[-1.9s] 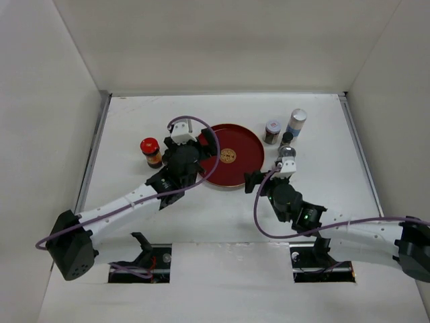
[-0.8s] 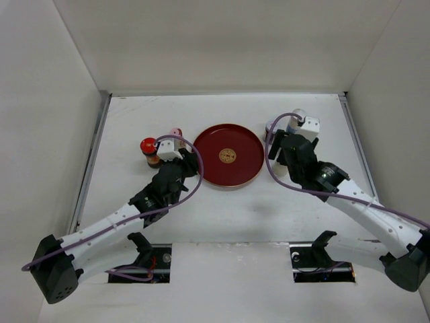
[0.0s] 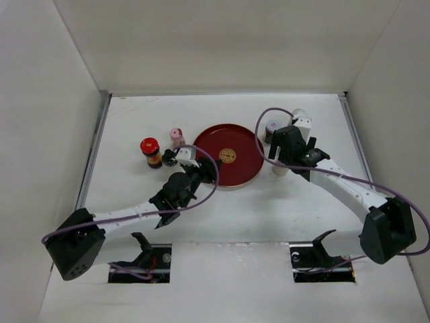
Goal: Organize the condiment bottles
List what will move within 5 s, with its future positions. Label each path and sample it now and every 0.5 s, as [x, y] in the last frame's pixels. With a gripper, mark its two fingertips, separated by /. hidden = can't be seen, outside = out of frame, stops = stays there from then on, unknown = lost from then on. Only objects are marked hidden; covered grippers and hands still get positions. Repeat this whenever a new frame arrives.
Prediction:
grey-capped grinder with white contents: [283, 161] [282, 161] [266, 146] [245, 134] [232, 128] stops
short dark jar with white lid: [271, 132] [271, 132] [271, 132] [271, 132] [271, 132] [271, 132] [271, 132] [271, 132] [271, 131] [262, 133] [252, 137]
robot's right gripper: [276, 151]/[299, 156] [277, 150]/[293, 152] [247, 116]/[264, 116] [228, 123]/[243, 122] [226, 119]/[241, 118] [234, 110]/[252, 109] [260, 121]/[277, 123] [265, 127]/[283, 129] [266, 125]/[280, 126] [247, 125]/[262, 124] [241, 133]/[259, 132]

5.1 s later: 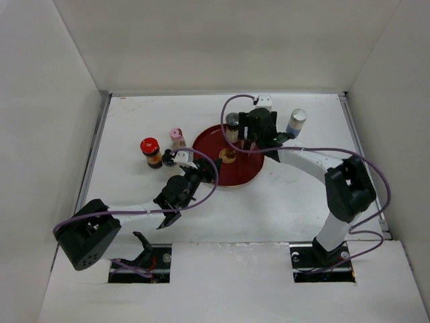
small black-capped spice bottle: [286, 143] [286, 143] [286, 143] hidden [257, 150] [257, 151] [257, 151] [257, 151] [257, 151] [257, 151] hidden
silver-capped bottle with blue label: [295, 125] hidden hidden hidden [295, 125] [295, 125] hidden [287, 123] [268, 119] [245, 132] [238, 150]
robot's right gripper: [243, 129]/[263, 128] [280, 131]/[300, 136] [285, 135]/[294, 137] [268, 127]/[279, 129] [253, 146]/[263, 146] [250, 142]/[268, 143] [291, 113]/[312, 121] [291, 114]/[308, 119] [294, 108]/[310, 112] [238, 125]/[254, 123] [230, 146]/[245, 142]

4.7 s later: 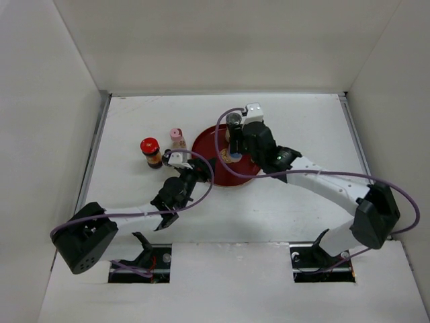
white bottle with black knob cap: [172, 164] [172, 164] [172, 164] [172, 164] [172, 164] [172, 164] [172, 164] [184, 155] [204, 139] [213, 133] [213, 133]
robot's left gripper: [202, 156]/[214, 157] [198, 156]/[211, 156] [178, 153]/[194, 149] [153, 146]/[175, 136] [158, 159]/[180, 154] [158, 161]/[177, 157] [162, 159]/[177, 155] [171, 145]/[186, 142] [197, 135]/[212, 133] [207, 128]/[220, 127] [199, 124]/[222, 123]
robot's right gripper: [231, 138]/[246, 135] [231, 148]/[245, 144] [229, 143]/[251, 139] [243, 148]/[245, 147] [243, 153]/[256, 150] [241, 153]/[255, 150] [240, 154]/[253, 151] [245, 151]/[259, 149] [250, 148]/[263, 147] stops

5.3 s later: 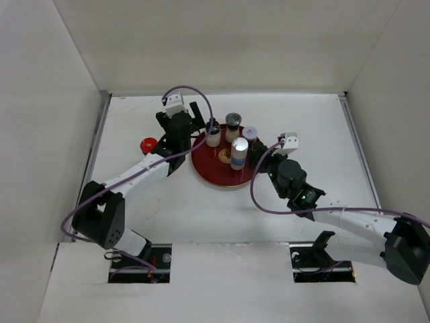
pink-capped spice bottle: hidden hidden hidden [192, 138] [206, 146] [219, 153] stops
red-lidded sauce jar: [152, 153] [152, 153] [152, 153] [152, 153] [152, 153] [152, 153] hidden hidden hidden hidden [173, 157]
robot's left gripper: [175, 119]/[197, 113] [168, 132]/[185, 127] [172, 133]/[182, 131] [188, 129]/[198, 127] [211, 145]/[221, 144] [206, 143]/[228, 142] [154, 142]/[176, 132] [142, 154]/[163, 143] [142, 153]/[159, 144] [146, 156]/[162, 148] [183, 143]/[201, 140]

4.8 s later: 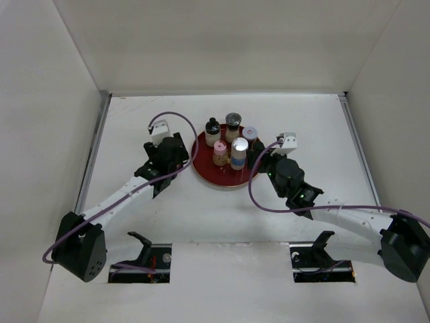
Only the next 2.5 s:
red-lidded sauce jar: [173, 157] hidden hidden [200, 145] stops
robot's left gripper: [162, 153]/[180, 148] [191, 141]/[208, 138] [193, 142]/[210, 140] [181, 131]/[206, 125] [142, 161]/[163, 147] [147, 167]/[168, 153]
robot's right gripper: [247, 149]/[263, 149] [248, 149]/[264, 148] [247, 149]/[264, 148] [246, 148]/[267, 148] [258, 143]/[280, 146] [299, 142]/[302, 144]

